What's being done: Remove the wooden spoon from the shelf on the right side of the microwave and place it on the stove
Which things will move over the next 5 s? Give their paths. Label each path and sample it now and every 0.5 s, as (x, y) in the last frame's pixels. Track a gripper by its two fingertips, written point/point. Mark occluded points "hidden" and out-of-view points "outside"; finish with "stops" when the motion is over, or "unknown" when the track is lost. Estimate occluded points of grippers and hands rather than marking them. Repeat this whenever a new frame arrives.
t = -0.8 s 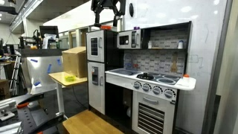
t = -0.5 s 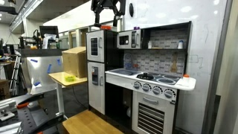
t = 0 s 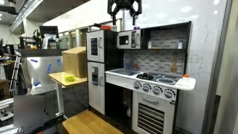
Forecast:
black two-finger gripper: (114, 25)/(134, 25) (120, 27)/(138, 27) (125, 32)/(140, 31) (127, 39)/(141, 39) (134, 41)/(147, 41) (142, 43)/(154, 43) (145, 45)/(157, 44) (146, 47)/(157, 47) (149, 48)/(156, 48) (151, 48)/(155, 48) (153, 47)/(157, 47)

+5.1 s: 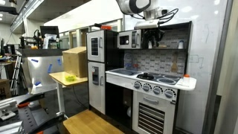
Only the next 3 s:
wooden spoon: (160, 46) (153, 53) (147, 59) (150, 66) (158, 73) (168, 73) (168, 77)
black two-finger gripper: (153, 47)/(157, 47) (146, 52)/(150, 53) (140, 58)/(144, 59) (142, 65)/(146, 66) (150, 71)/(154, 73) (159, 72)/(163, 74) (161, 71)/(168, 75)

